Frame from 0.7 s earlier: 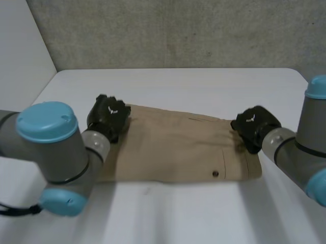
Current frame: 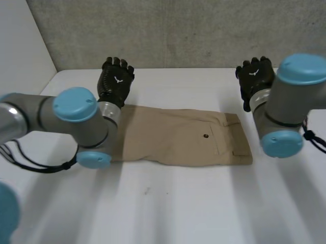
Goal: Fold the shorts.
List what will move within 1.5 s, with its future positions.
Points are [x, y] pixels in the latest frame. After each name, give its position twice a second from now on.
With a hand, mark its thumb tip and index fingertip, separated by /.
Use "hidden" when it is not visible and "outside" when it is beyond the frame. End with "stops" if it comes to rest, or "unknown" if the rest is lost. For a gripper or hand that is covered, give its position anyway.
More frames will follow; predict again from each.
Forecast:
tan shorts: [172, 136] [172, 136] [195, 140] [194, 147]
left robot hand: [124, 94]/[131, 70] [122, 144]/[125, 95] [116, 143]/[118, 95] [116, 144]/[118, 94]
right robot hand: [247, 109]/[238, 70] [240, 163]/[233, 136] [269, 132]/[263, 119] [199, 138]/[194, 130]

